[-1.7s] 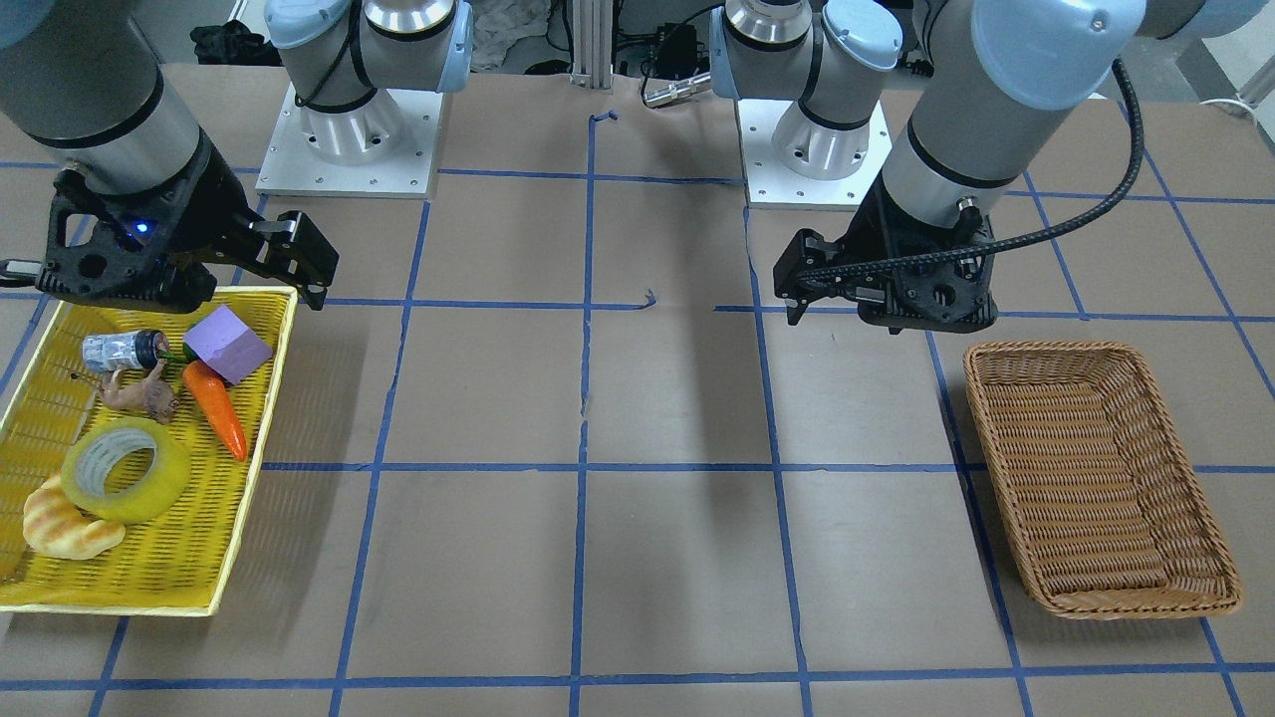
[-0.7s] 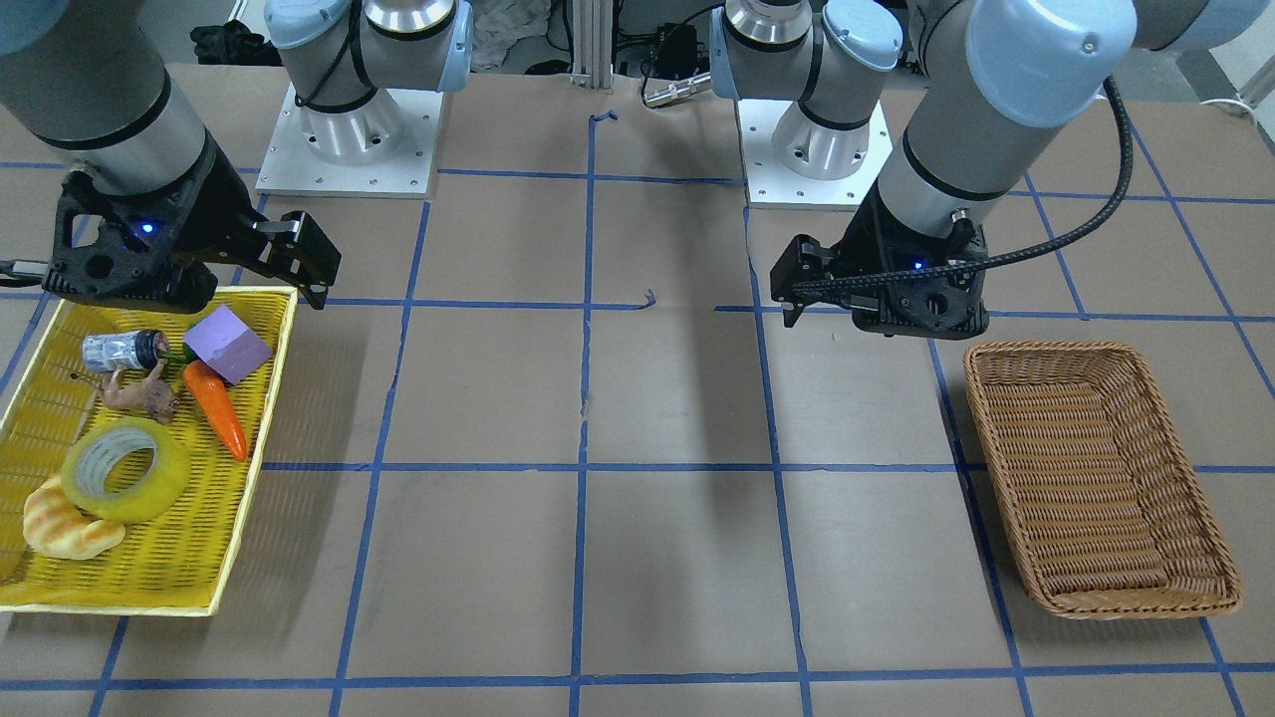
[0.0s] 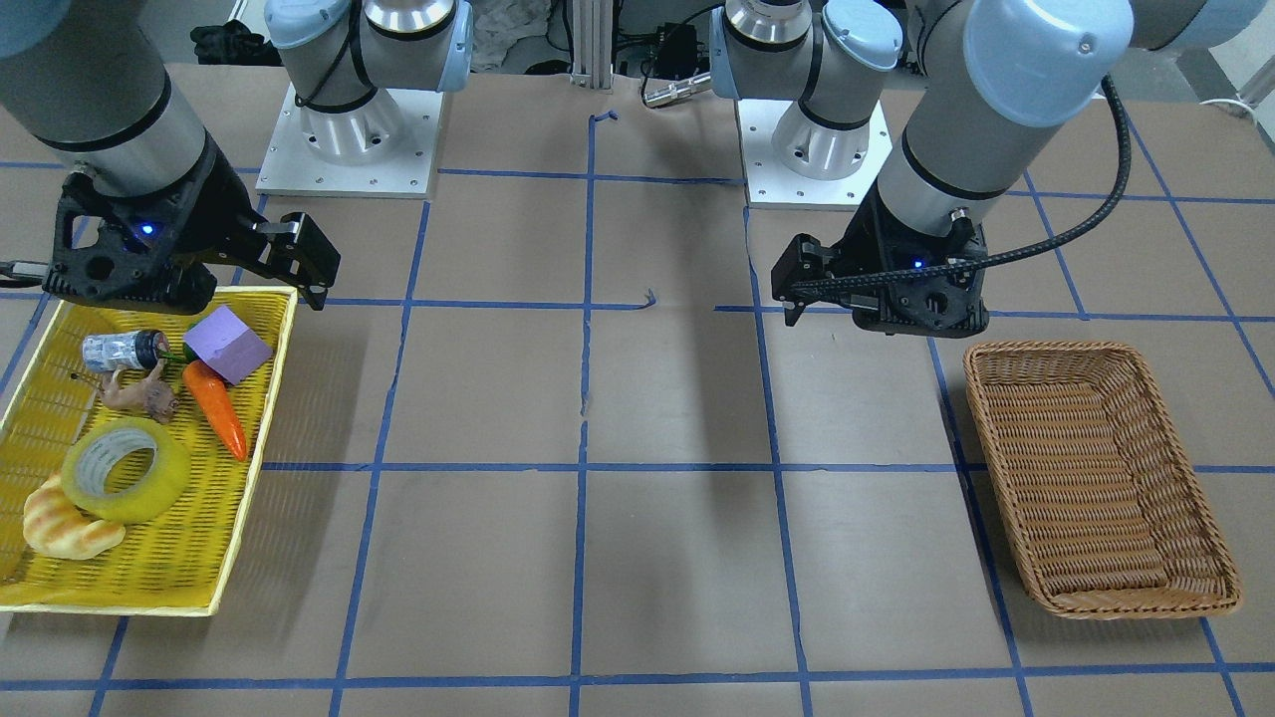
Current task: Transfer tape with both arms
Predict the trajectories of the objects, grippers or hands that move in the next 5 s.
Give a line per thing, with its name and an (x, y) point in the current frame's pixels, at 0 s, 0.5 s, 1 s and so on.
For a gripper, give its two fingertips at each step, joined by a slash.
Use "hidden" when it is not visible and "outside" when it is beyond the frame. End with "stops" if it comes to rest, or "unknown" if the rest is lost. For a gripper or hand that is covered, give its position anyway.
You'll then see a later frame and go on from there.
robot's right gripper: (319, 301)/(218, 293) (322, 301)/(221, 294) (321, 302)/(221, 294) (320, 302)/(220, 294) (316, 303)/(215, 294) (264, 317)/(164, 304) (112, 345)/(20, 327) (114, 435)/(28, 423) (165, 478)/(93, 459) (190, 478)/(128, 449) (186, 475)/(145, 451)

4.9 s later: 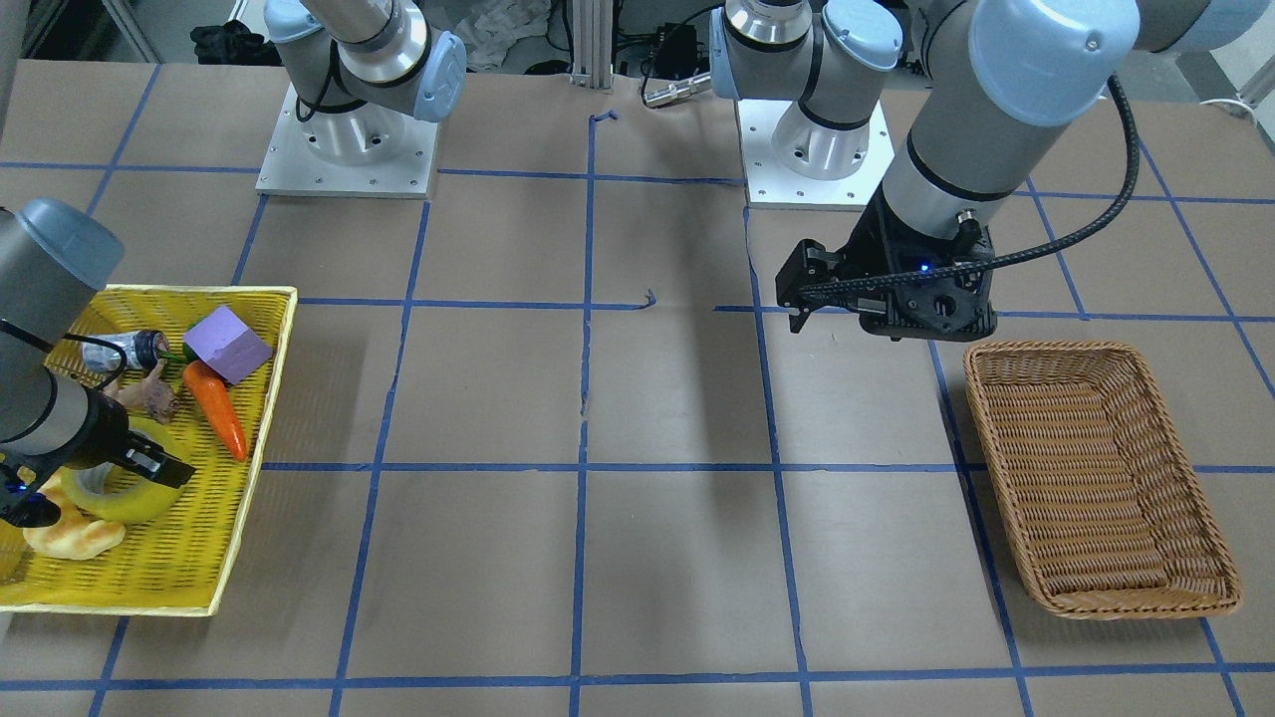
yellow tape roll: (125, 470) (168, 462) (210, 453) (266, 443) (431, 415) (595, 388) (627, 394) stops
robot's left gripper: (891, 333)/(800, 326) (891, 333)/(800, 326) (892, 334)/(802, 327) (893, 335)/(802, 328) (892, 337)/(802, 329) (889, 340)/(799, 332) (885, 343)/(796, 335) (872, 342)/(785, 334) (775, 341)/(694, 331) (713, 367)/(641, 359) (703, 402)/(635, 395)
robot's right gripper: (190, 477)/(140, 449) (154, 468)/(140, 459) (114, 467)/(97, 458) (327, 469)/(311, 459) (576, 444)/(563, 433) (659, 407)/(647, 396) (670, 407)/(643, 384) (600, 448)/(541, 403) (430, 461)/(354, 429) (337, 445)/(253, 416) (309, 426)/(220, 398)

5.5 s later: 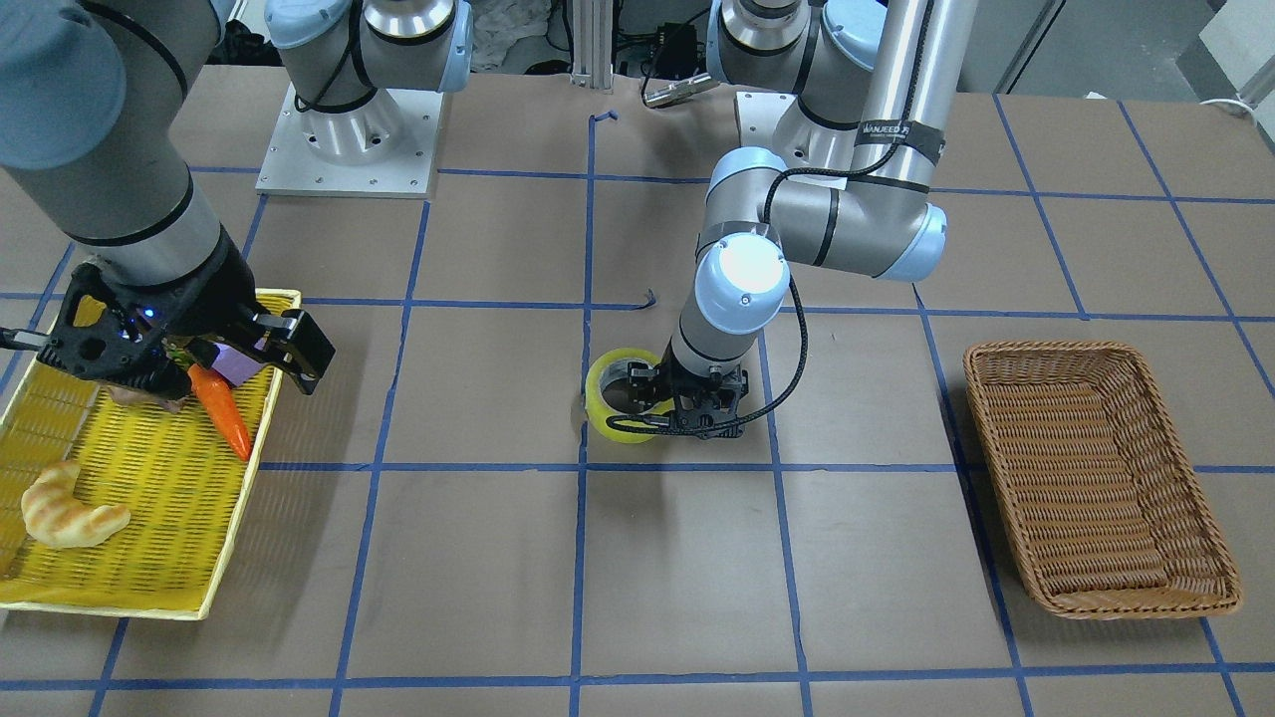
yellow tape roll: (628, 394) (693, 404) (759, 413) (915, 419) (1063, 427) (1066, 448) (1070, 469) stops
robot's left gripper: (702, 416)/(643, 412) (686, 414)/(671, 414) (777, 428)/(760, 428) (972, 428)/(953, 426) (1133, 449)/(1113, 446) (1122, 486)/(1103, 483) (1169, 477)/(1103, 468) (1166, 443)/(1072, 433) (1002, 365)/(909, 367) (903, 283)/(811, 286) (884, 268)/(790, 269)
robot's right gripper: (311, 386)/(219, 363) (310, 372)/(217, 349) (313, 371)/(220, 349) (312, 369)/(219, 347) (316, 337)/(220, 319) (319, 301)/(218, 291) stops

